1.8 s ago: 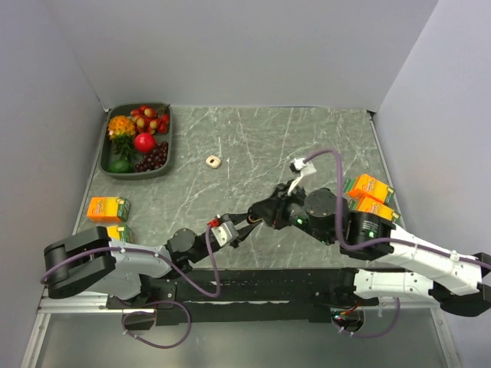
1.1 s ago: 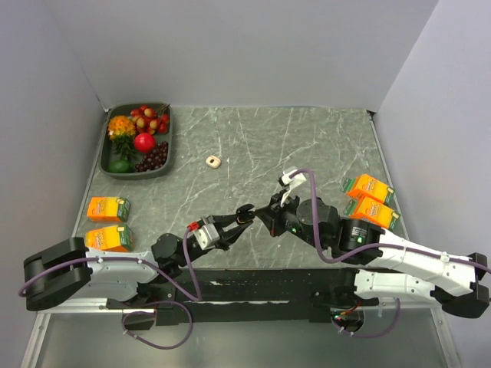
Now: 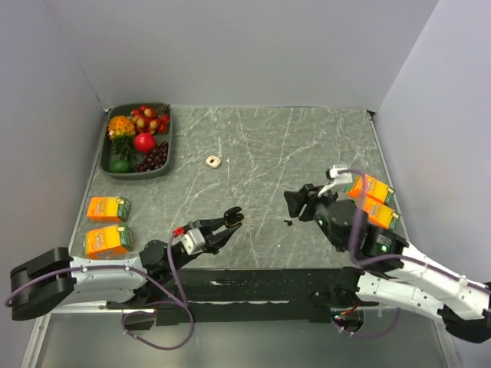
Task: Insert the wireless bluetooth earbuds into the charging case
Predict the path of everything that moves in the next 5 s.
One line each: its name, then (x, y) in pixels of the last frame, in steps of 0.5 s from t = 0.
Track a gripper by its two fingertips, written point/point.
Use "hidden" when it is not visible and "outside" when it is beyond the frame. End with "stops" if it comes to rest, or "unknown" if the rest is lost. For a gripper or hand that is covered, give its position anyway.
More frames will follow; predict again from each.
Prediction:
black charging case: (233, 217) (221, 215) (222, 218) (222, 218) (222, 218) (222, 217) (222, 214) (222, 209) (220, 203) (224, 207) (232, 196)
black earbud: (288, 223) hidden hidden hidden hidden (286, 217) (282, 198) (272, 194) (250, 199) (283, 193) (253, 210)
robot's left gripper: (238, 217)/(241, 223) (227, 216)/(230, 222) (228, 218)/(231, 224) (228, 218)/(232, 225) (228, 218)/(232, 224) (229, 218)/(232, 225) (227, 215)/(231, 221) (226, 208)/(231, 213) (225, 202)/(229, 207) (230, 207)/(234, 213) (238, 196)/(242, 202)
robot's right gripper: (284, 192)/(298, 190) (284, 226)/(298, 226) (286, 222)/(296, 223) (287, 223)/(297, 224) (288, 222)/(293, 223) (288, 221)/(291, 221) (284, 198)/(287, 197) (273, 194)/(276, 192) (250, 200)/(253, 198) (279, 196)/(283, 193) (251, 213)/(253, 210)

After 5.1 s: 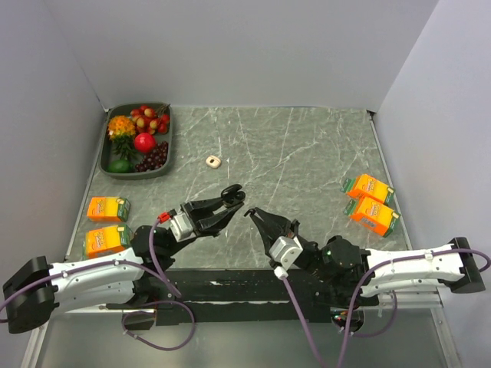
black charging case: (232, 195) (240, 198) (244, 198) (244, 198) (245, 199) (245, 200) stops
black earbud: (249, 212) (250, 205) (247, 205) (244, 204) (246, 201) hidden hidden hidden hidden hidden hidden
robot's left gripper: (239, 195)/(243, 202) (245, 199)/(249, 206) (248, 199)/(252, 206) (248, 199)/(252, 206) (249, 200)/(252, 207) (249, 202)/(253, 208) stops
robot's right gripper: (251, 212)/(253, 209) (250, 206)/(253, 203) (246, 208)/(248, 205) (242, 209)/(244, 206) (244, 204)/(247, 201) (244, 202)/(246, 200) (244, 203)/(246, 200) (244, 205)/(246, 203) stops

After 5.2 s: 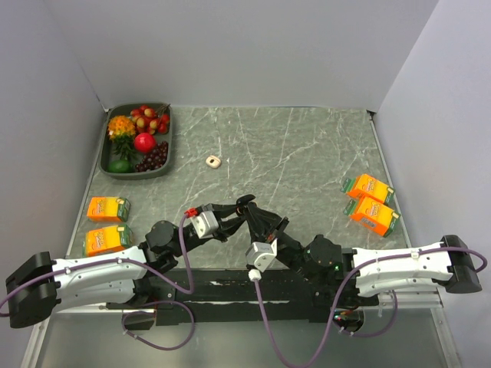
black charging case: (245, 204) (244, 202) (242, 199) (241, 197) (241, 197) (240, 196) (239, 194) (239, 195) (241, 198) stops
robot's left gripper: (249, 205)/(253, 211) (247, 200)/(251, 206) (246, 198)/(250, 204) (246, 198)/(250, 204) (246, 198)/(250, 204) (245, 197)/(249, 203) (243, 195)/(247, 201) (244, 196)/(248, 202) (245, 200)/(249, 206) stops
robot's right gripper: (244, 209)/(245, 206) (240, 216)/(244, 210) (246, 211)/(251, 205) (246, 201)/(246, 201) (234, 210)/(234, 210) (236, 203)/(236, 203) (239, 200)/(239, 200) (247, 192)/(247, 192) (257, 151)/(259, 150) (235, 177)/(236, 176) (237, 183)/(238, 183)

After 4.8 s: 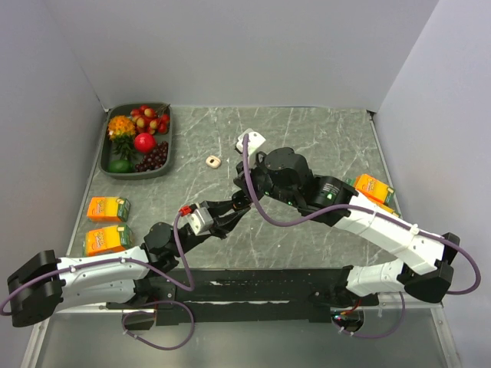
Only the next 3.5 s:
black charging case: (241, 199) (242, 202) (242, 191) (249, 162) (254, 163) (248, 165) stops
robot's left gripper: (246, 200)/(250, 207) (247, 201)/(251, 207) (249, 198)/(253, 204) (250, 163)/(253, 164) (255, 168)/(258, 167) (250, 169)/(254, 168) (244, 170)/(256, 166) (217, 179)/(238, 173)
robot's right gripper: (235, 180)/(236, 179) (240, 187)/(241, 187) (254, 183)/(255, 182) (280, 184)/(283, 183) (283, 193)/(287, 191) stops

